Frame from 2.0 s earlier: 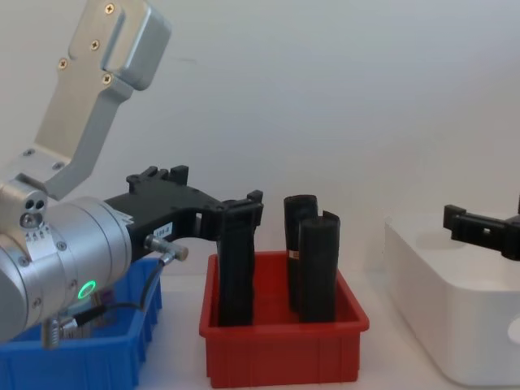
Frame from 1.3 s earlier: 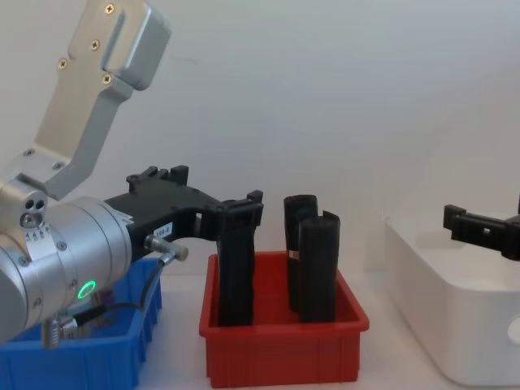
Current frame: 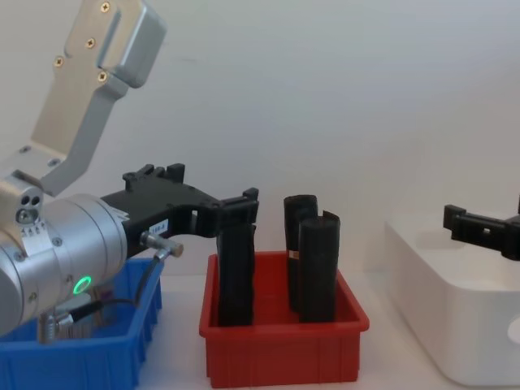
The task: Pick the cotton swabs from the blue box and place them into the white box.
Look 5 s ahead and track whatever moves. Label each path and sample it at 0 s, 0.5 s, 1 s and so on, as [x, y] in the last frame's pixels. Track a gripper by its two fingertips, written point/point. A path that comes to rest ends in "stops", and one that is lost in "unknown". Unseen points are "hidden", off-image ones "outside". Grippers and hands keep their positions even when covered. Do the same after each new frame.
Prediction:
cotton swab jar with light blue lid: [70, 326] [70, 326] [70, 326] [70, 326] [70, 326] [70, 326] [70, 326] [73, 323] [80, 315] [93, 289] [122, 248]
left gripper: [253, 203]/[176, 174] [222, 203]/[150, 178] [168, 219]/[100, 201] [141, 246]/[75, 232] [114, 272]/[49, 262] [102, 287]/[44, 280] [99, 295]/[52, 288] [101, 296]/[60, 290] [104, 290]/[65, 285] [115, 254]/[74, 250] [142, 206]/[102, 203]

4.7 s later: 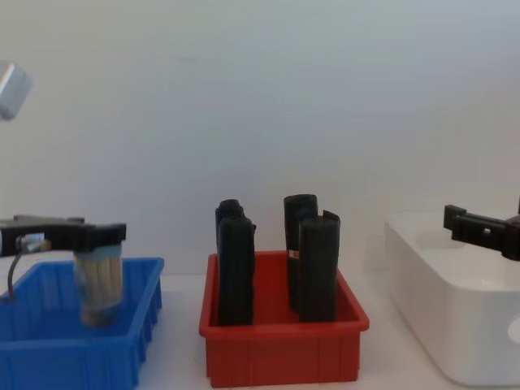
cotton swab jar with light blue lid: [99, 273] [137, 232] [174, 191] [220, 166] [237, 158] [242, 155] stops
left gripper: [121, 232]/[80, 227] [157, 189]/[117, 187] [192, 146]/[155, 146] [238, 117]/[201, 119] [256, 107]/[218, 110] [262, 104]/[223, 107] stops
right gripper: [450, 218]/[518, 204] [450, 218]/[518, 204] [450, 218]/[518, 204] [450, 218]/[518, 204] [434, 219]/[508, 203] [366, 217]/[440, 191] [298, 210]/[370, 175] [279, 190]/[349, 155] [259, 181]/[326, 146] [238, 188]/[303, 155] [222, 192]/[280, 164]

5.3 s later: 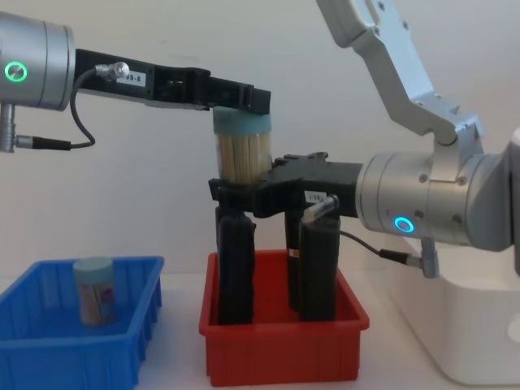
cotton swab jar with light blue lid: [244, 153] [234, 151] [239, 149] [283, 141] [376, 135] [478, 159] [502, 227] [506, 295] [510, 326] stops
left gripper: [265, 102]/[226, 106] [269, 101]/[221, 104] [271, 101]/[219, 104] [271, 101]/[219, 104] [271, 101]/[219, 104] [271, 101]/[219, 104] [271, 101]/[219, 104] [271, 101]/[219, 104] [271, 101]/[219, 104] [270, 106]/[219, 108] [270, 133]/[214, 127]
right gripper: [216, 189]/[264, 167] [206, 188]/[254, 166] [212, 185]/[260, 163] [257, 180]/[304, 159] [348, 171]/[397, 155] [449, 192]/[498, 179] [477, 218]/[518, 208] [483, 238]/[518, 231] [479, 229]/[518, 222] [486, 208]/[518, 200] [481, 212]/[518, 202]

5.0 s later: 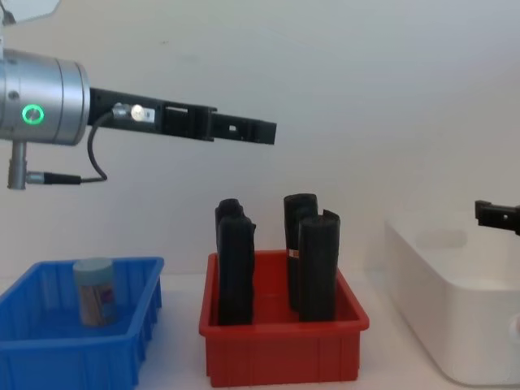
left gripper: [270, 133]/[214, 127] [267, 169]/[208, 151] [264, 192]/[198, 166] [261, 197]/[192, 170] [259, 202]/[185, 173] [257, 206]/[180, 176] stops
right gripper: [481, 212]/[518, 202] [466, 216]/[518, 203] [451, 218]/[518, 204] [449, 218]/[518, 204] [447, 218]/[518, 204] [438, 220]/[512, 205] [401, 230]/[469, 210] [355, 238]/[417, 214] [319, 246]/[374, 220] [296, 253]/[347, 229] [286, 253]/[330, 234]

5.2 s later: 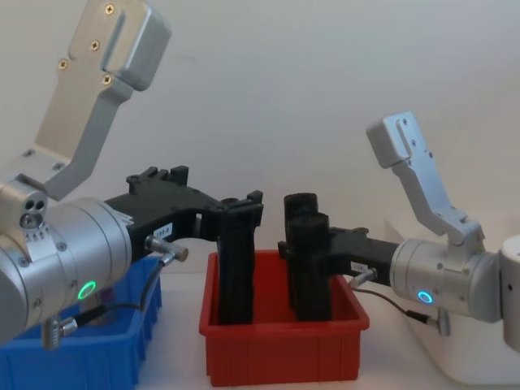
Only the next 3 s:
black roll of bags: [311, 272] [316, 244] [359, 190] [416, 152] [473, 203] [492, 305] [502, 320]
right gripper: [284, 250]/[323, 235] [293, 211]/[334, 197] [334, 154]/[378, 144] [390, 114]/[436, 106] [449, 111]/[498, 101] [467, 125]/[518, 113] [466, 129]/[518, 119]

